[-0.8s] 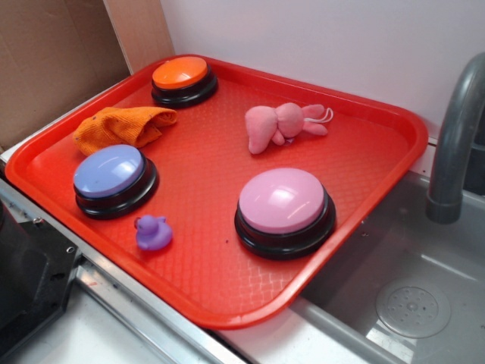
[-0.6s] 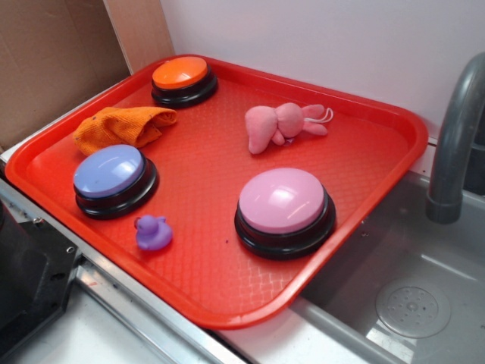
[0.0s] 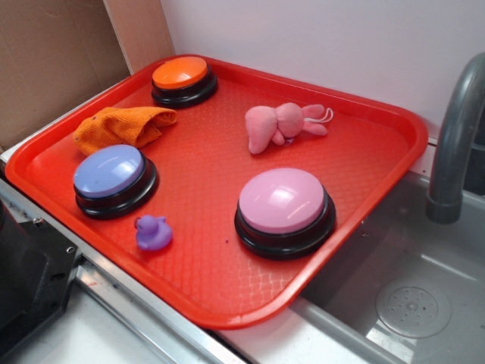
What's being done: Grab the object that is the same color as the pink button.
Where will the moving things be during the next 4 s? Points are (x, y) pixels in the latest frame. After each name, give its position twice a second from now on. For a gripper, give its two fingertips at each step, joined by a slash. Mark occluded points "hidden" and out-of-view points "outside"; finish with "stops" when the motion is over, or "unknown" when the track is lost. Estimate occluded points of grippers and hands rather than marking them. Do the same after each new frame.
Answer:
pink plush bunny: (282, 125) (282, 125) (282, 125) (282, 125) (282, 125) (281, 124) (275, 118) (266, 112) (252, 108)
robot's right gripper: outside outside outside (220, 25)/(225, 51) (264, 77)/(266, 105) (266, 88)/(269, 118) (261, 103)/(263, 134) (240, 123)/(247, 146) (207, 81)/(225, 97)

